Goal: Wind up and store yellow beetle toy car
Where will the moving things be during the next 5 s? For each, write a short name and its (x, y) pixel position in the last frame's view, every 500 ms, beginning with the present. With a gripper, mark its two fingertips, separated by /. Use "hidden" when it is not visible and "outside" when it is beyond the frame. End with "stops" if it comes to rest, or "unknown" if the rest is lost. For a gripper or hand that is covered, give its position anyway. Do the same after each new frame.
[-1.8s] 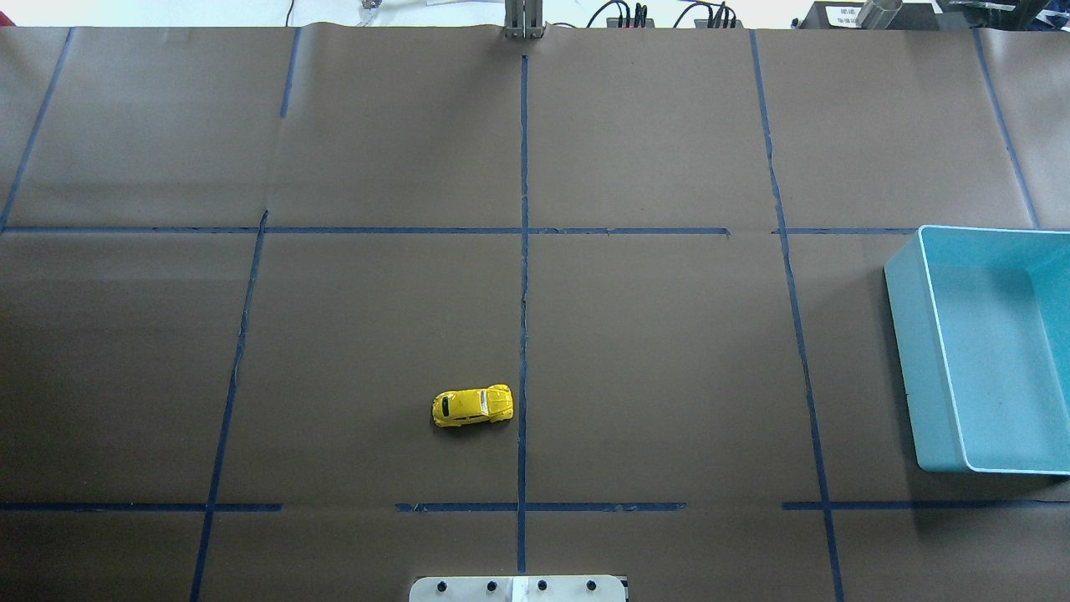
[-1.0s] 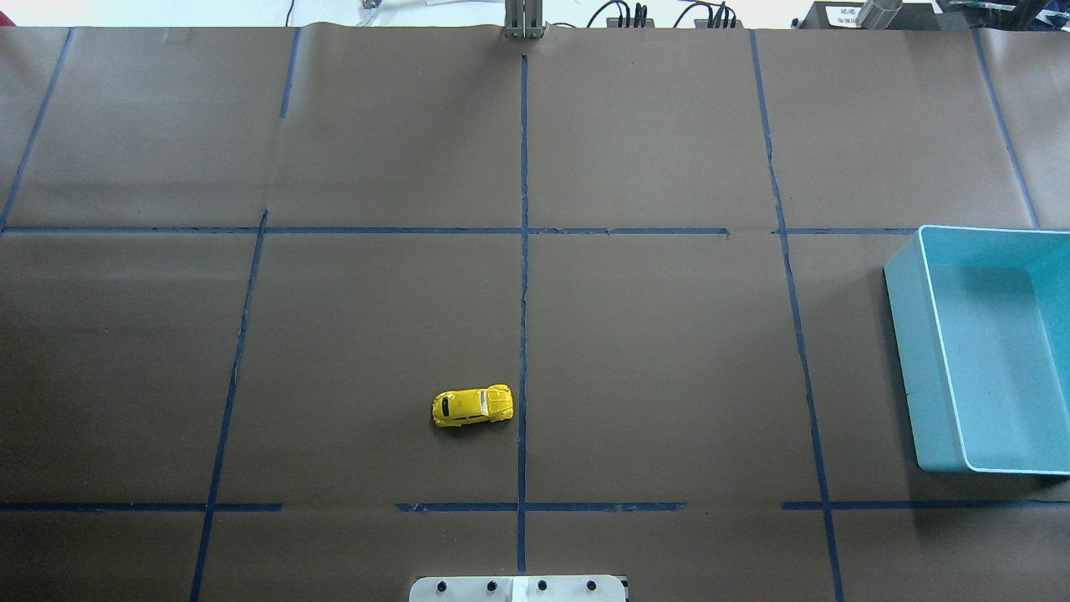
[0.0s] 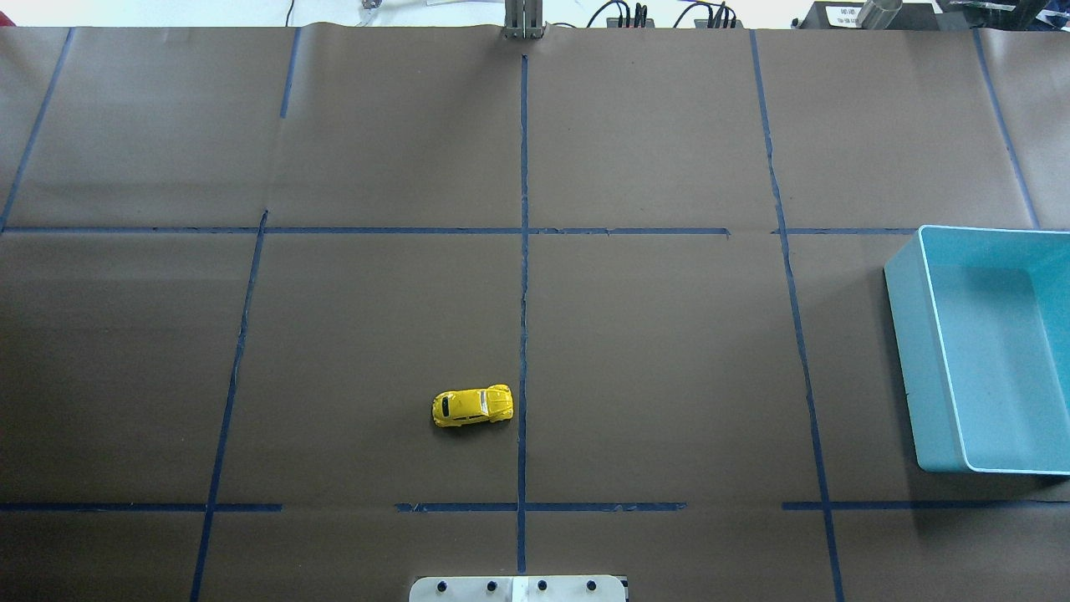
robot's left gripper: outside outside outside (107, 180)/(149, 240) (277, 276)/(294, 343) (385, 339)/(391, 406) (429, 360)/(436, 426) (461, 357)/(472, 419) (472, 369)/(483, 432) (480, 373)/(491, 435) (486, 378)/(496, 439)

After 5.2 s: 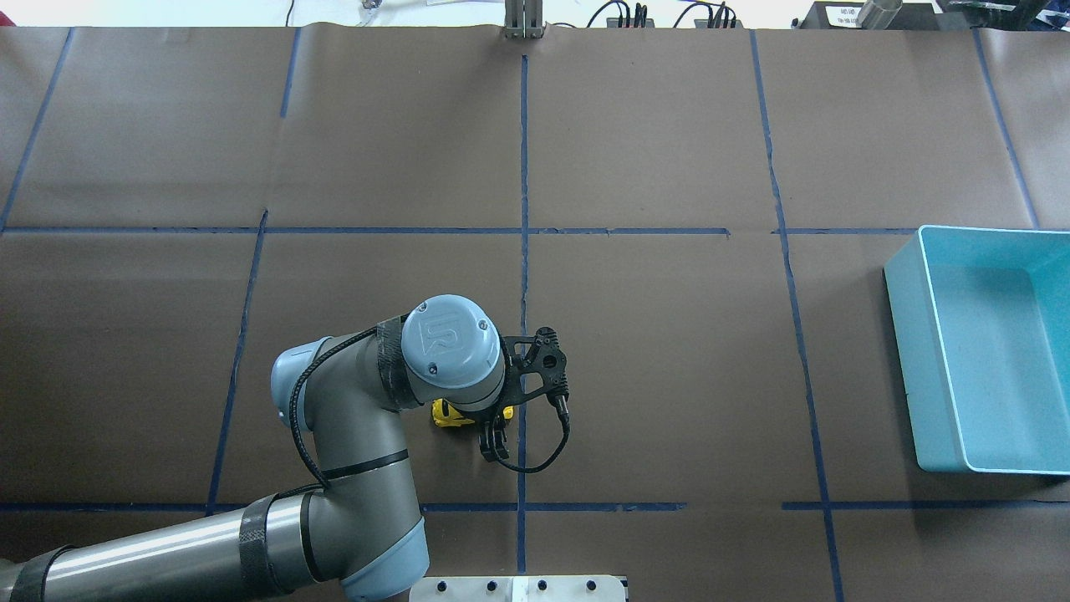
yellow beetle toy car: (473, 406) (473, 406) (470, 396) (483, 373) (495, 358) (497, 358) (465, 365) (401, 368) (503, 370) (627, 371) (799, 369)
robot's left gripper: (487, 379)/(497, 439) (489, 389)/(495, 427) (488, 380)/(493, 414) (500, 356)/(504, 390) (515, 340)/(519, 374) (514, 342)/(517, 375) (490, 351)/(492, 384) (421, 355)/(421, 388) (348, 335)/(349, 395) (310, 310)/(314, 369) (255, 293)/(262, 351)

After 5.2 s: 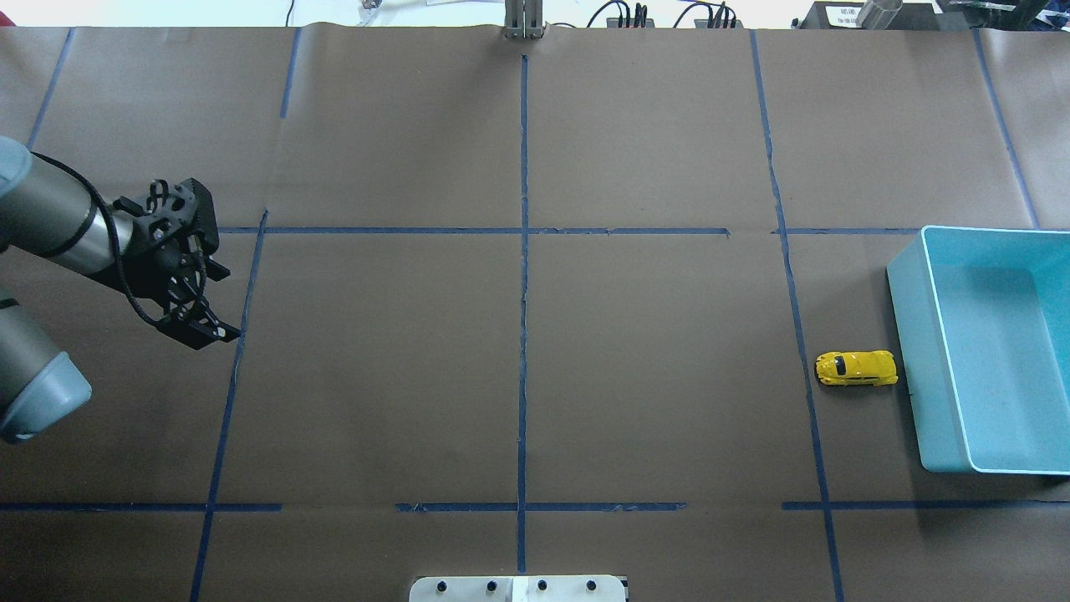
yellow beetle toy car: (856, 368) (856, 368) (856, 368) (856, 368) (856, 368) (856, 368) (856, 368) (856, 368) (856, 368) (856, 368) (895, 363)
robot's left gripper: (227, 280)/(237, 336) (128, 233)/(150, 280) outside/(5, 228) outside outside outside outside outside stops
robot's right gripper: outside outside outside outside (960, 273)/(1001, 232) (853, 350)/(871, 292) (827, 383)/(826, 321) (843, 392)/(836, 331) (849, 395)/(840, 335) (844, 382)/(839, 346) (872, 353)/(868, 320)

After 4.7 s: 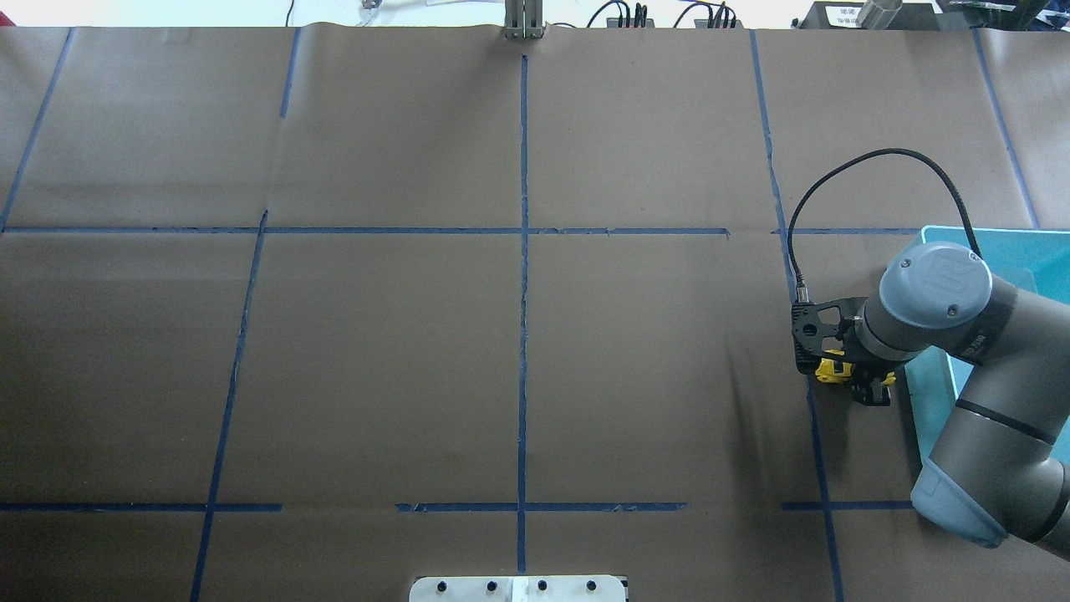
yellow beetle toy car: (856, 368) (914, 360) (973, 353) (1007, 350) (1004, 358) (1000, 362) stops
robot's right gripper: (843, 372)/(839, 342) (902, 351)/(898, 316) (1000, 357)/(991, 323) (993, 358)/(986, 328) (994, 369)/(987, 339) (992, 374)/(985, 345) (982, 370)/(975, 341) (983, 379)/(970, 322) (1010, 361)/(1001, 300) outside outside

